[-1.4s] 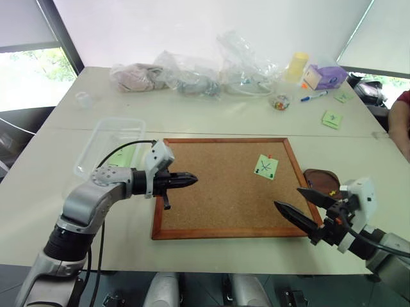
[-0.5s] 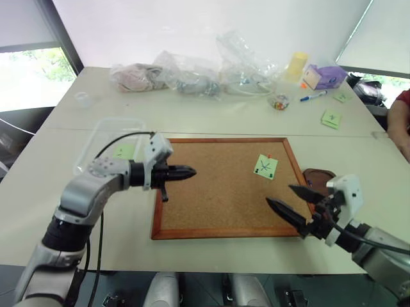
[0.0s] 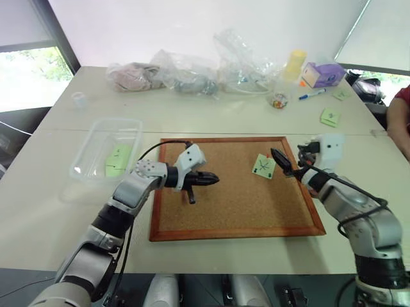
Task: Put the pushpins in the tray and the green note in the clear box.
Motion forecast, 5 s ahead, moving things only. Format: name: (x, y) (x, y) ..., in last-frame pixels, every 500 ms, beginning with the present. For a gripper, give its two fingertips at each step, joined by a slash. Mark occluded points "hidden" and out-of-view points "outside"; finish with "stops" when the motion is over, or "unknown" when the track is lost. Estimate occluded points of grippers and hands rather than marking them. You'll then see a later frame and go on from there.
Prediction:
right gripper: (271, 148)/(299, 146) (269, 151)/(287, 150) (267, 153)/(275, 153) (275, 158)/(278, 158) (297, 169)/(299, 168) (318, 179)/(321, 178) (321, 179)/(327, 178) (319, 175)/(331, 176) (318, 172)/(337, 173) (319, 177)/(336, 175) (305, 167)/(331, 167)

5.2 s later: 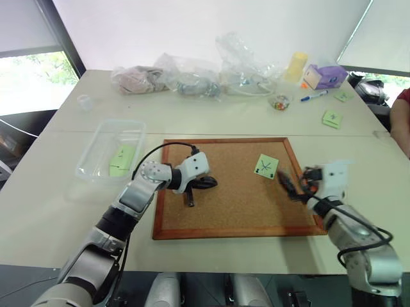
green note with asterisk: (266, 166) (266, 166) (266, 166) (266, 166) (266, 166) (266, 166) (266, 166) (266, 166) (266, 166) (267, 165) (272, 159)
green pushpin: (272, 175) hidden hidden hidden hidden hidden hidden hidden (318, 176) stops
right gripper: (278, 170)/(307, 168) (275, 172)/(292, 170) (272, 173)/(277, 172) (283, 175)/(285, 174) (302, 178)/(305, 177) (318, 179)/(324, 178) (306, 169)/(325, 171) (253, 169)/(278, 162) (247, 171)/(264, 166) (256, 168)/(258, 167) (260, 163)/(263, 161)

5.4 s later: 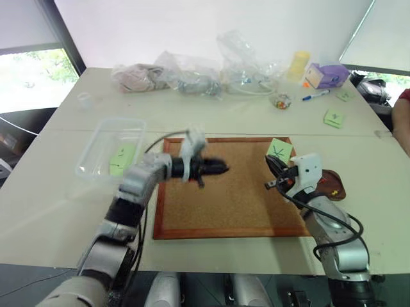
green note with asterisk: (279, 152) (276, 148) (269, 148) (267, 149) (252, 152) (247, 155) (248, 155) (231, 133) (179, 132) (139, 147) (106, 159)
left gripper: (229, 169)/(226, 164) (260, 129)/(246, 125) (274, 135)/(268, 133) (270, 144)/(268, 143) (258, 144)/(257, 143) (252, 147)/(251, 146) (253, 147)/(252, 146) (236, 124)/(234, 123) (189, 117)/(181, 113) (157, 124)/(141, 117) (131, 130)/(109, 120)
right gripper: (265, 156)/(268, 155) (262, 154)/(265, 152) (255, 154)/(258, 152) (254, 153)/(257, 152) (309, 141)/(313, 140) (325, 182)/(328, 181) (313, 175)/(331, 177) (323, 146)/(361, 148) (280, 151)/(313, 142) (244, 165)/(271, 150) (215, 177)/(236, 157)

